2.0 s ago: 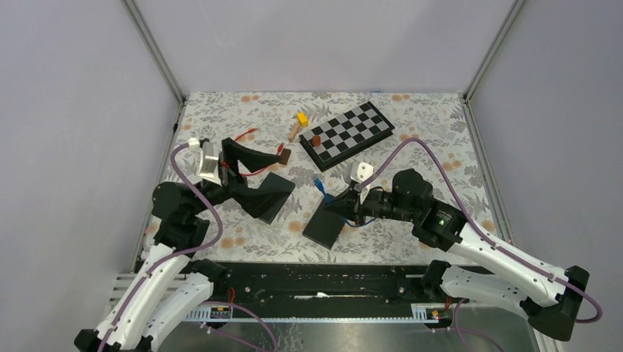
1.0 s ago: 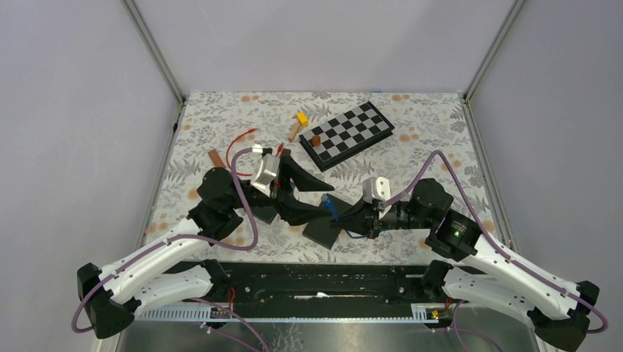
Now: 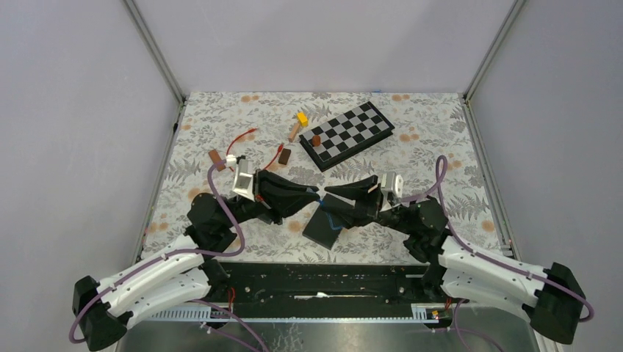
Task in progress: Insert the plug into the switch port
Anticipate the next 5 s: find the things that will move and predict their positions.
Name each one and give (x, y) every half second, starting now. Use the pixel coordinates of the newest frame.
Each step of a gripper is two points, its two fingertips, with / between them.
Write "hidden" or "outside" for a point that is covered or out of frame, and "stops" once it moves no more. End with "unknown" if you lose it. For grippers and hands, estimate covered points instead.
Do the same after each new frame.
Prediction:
blue network cable: (343, 211) (339, 206) (340, 205) (345, 204) (371, 213) (364, 220) (356, 227) (355, 228) (354, 227) (348, 224) (343, 222)
robot's left gripper: (319, 191)/(319, 192) (311, 183)/(311, 183) (314, 183)/(314, 183) (307, 169)/(314, 195) (267, 161)/(292, 160) (235, 188)/(259, 176) (224, 188)/(246, 172) (226, 197)/(246, 180) (234, 201)/(256, 188) (244, 195)/(265, 184) (252, 196)/(269, 187)
robot's right gripper: (320, 206)/(325, 189) (317, 195)/(318, 186) (315, 193)/(315, 189) (314, 191)/(314, 191) (340, 185)/(340, 185) (329, 197)/(329, 197) (311, 210)/(311, 210) (306, 214)/(306, 214) (300, 218)/(300, 218) (295, 220)/(295, 220) (291, 219)/(291, 219)

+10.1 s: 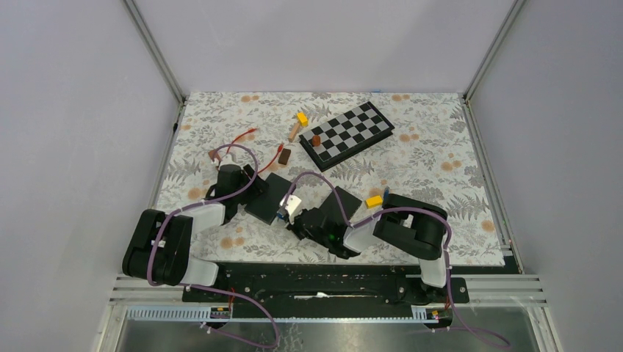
blue network cable: (336, 217) (331, 216) (324, 215) (322, 214) (323, 213) (328, 212) (337, 216) stops
robot's left gripper: (257, 192)/(268, 184) (258, 189)/(268, 183) (254, 181)/(266, 175) (269, 185)/(279, 179) (270, 187)/(283, 179) (270, 187)/(282, 181) (254, 188)/(274, 176) (230, 188)/(250, 172) (239, 190)/(257, 179) (246, 198)/(263, 188) (244, 194)/(261, 184)
robot's right gripper: (286, 219)/(286, 219) (285, 219)/(285, 219) (271, 216)/(271, 216) (269, 215)/(269, 215) (269, 214)/(269, 214) (274, 209)/(274, 209) (291, 208)/(291, 208) (291, 211)/(291, 211) stops

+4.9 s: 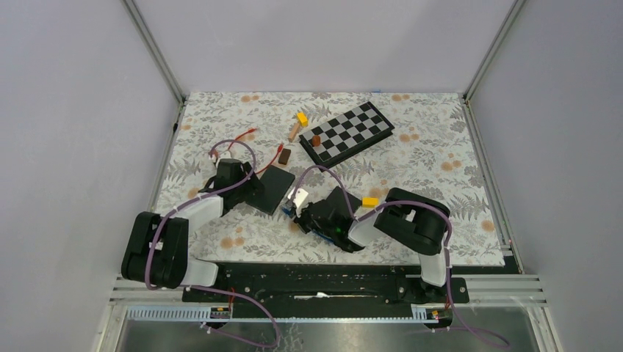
black network switch: (270, 190) (269, 190) (269, 189) (269, 189) (268, 188) (268, 188) (267, 186) (264, 183) (270, 188) (286, 202) (289, 204)
robot's left gripper: (244, 194)/(261, 184) (247, 192)/(264, 183) (251, 189)/(266, 181) (251, 187)/(267, 179) (252, 187)/(267, 179) (251, 186)/(266, 178) (251, 186)/(266, 178) (248, 182)/(261, 176) (256, 186)/(266, 181) (273, 198)/(284, 195) (276, 201)/(290, 198)
robot's right gripper: (291, 214)/(291, 214) (288, 210)/(288, 210) (287, 211)/(287, 211) (287, 210)/(287, 210) (288, 208)/(288, 208) (285, 210)/(285, 210) (284, 208)/(284, 208) (282, 201)/(282, 201) (287, 209)/(287, 209) (303, 223)/(303, 223) (307, 224)/(307, 224)

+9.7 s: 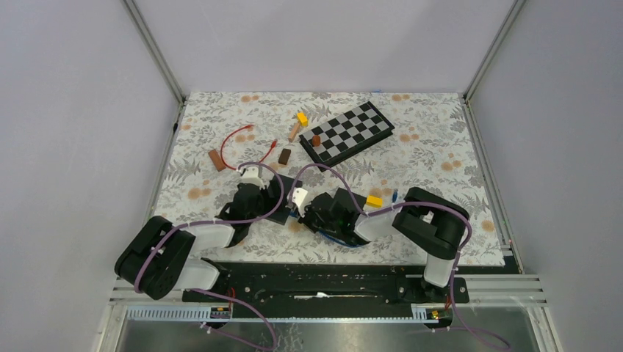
blue network cable: (345, 220) (345, 220) (345, 220) (345, 220) (345, 220) (345, 220) (346, 221) (353, 223) stops
black network switch: (278, 199) (280, 197) (281, 196) (281, 195) (281, 195) (282, 195) (285, 196) (295, 204) (301, 207) stops
robot's left gripper: (267, 198)/(287, 197) (269, 196)/(288, 195) (269, 194)/(286, 193) (271, 194)/(287, 193) (271, 194)/(287, 193) (271, 193)/(287, 192) (273, 194)/(288, 193) (286, 200)/(302, 199) (276, 202)/(297, 199) (264, 190)/(289, 187) (267, 201)/(291, 199)
robot's right gripper: (297, 217)/(297, 217) (298, 215)/(298, 215) (298, 212)/(298, 212) (299, 213)/(299, 213) (299, 212)/(299, 212) (299, 212)/(299, 212) (299, 217)/(302, 213) (300, 225)/(310, 212) (303, 215)/(322, 199) (330, 229)/(355, 226) (336, 226)/(362, 225)

